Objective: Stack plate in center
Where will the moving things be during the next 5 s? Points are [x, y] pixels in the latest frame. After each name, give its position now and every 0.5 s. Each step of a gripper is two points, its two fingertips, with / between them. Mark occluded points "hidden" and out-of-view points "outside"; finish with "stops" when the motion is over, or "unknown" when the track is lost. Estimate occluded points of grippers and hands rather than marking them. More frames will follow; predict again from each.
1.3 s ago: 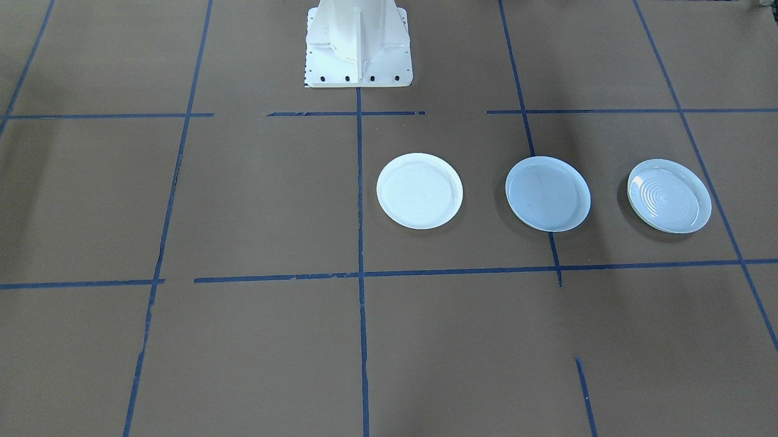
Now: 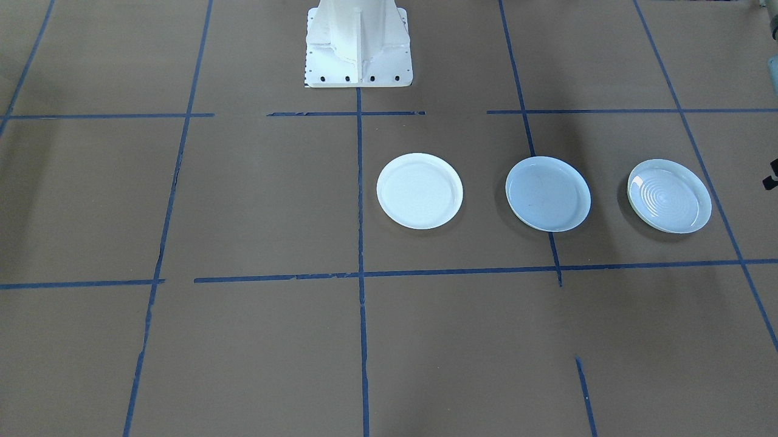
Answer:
light blue plate: [669, 195] [669, 195] [669, 195] [669, 195] [671, 195] [670, 194] [664, 193] [658, 192] [633, 191] [585, 190] [561, 190]
gripper: [765, 183]/[766, 189] [741, 184]/[741, 191] [717, 185]/[715, 193] [700, 187]/[698, 194] [701, 190]/[699, 195] [700, 190]/[699, 194] [696, 186]/[695, 190] [691, 182]/[691, 186] [666, 178]/[666, 183] [617, 176]/[617, 181] [566, 177]/[566, 183]

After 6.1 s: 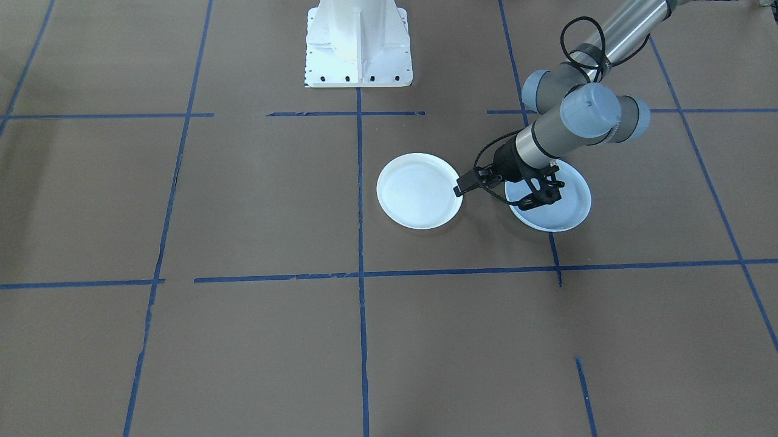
white plate: [419, 191] [419, 191] [419, 191] [422, 188] [448, 185] [497, 183] [546, 181] [552, 186] [549, 191] stops
gripper: [458, 185]/[457, 194] [448, 179]/[448, 189] [449, 181]/[449, 186] [456, 175]/[456, 180] [484, 171]/[484, 176] [533, 171]/[533, 176] [583, 171]/[583, 176] [601, 169]/[600, 176] [613, 167]/[610, 176] [673, 168]/[669, 178] [717, 170]/[712, 180]

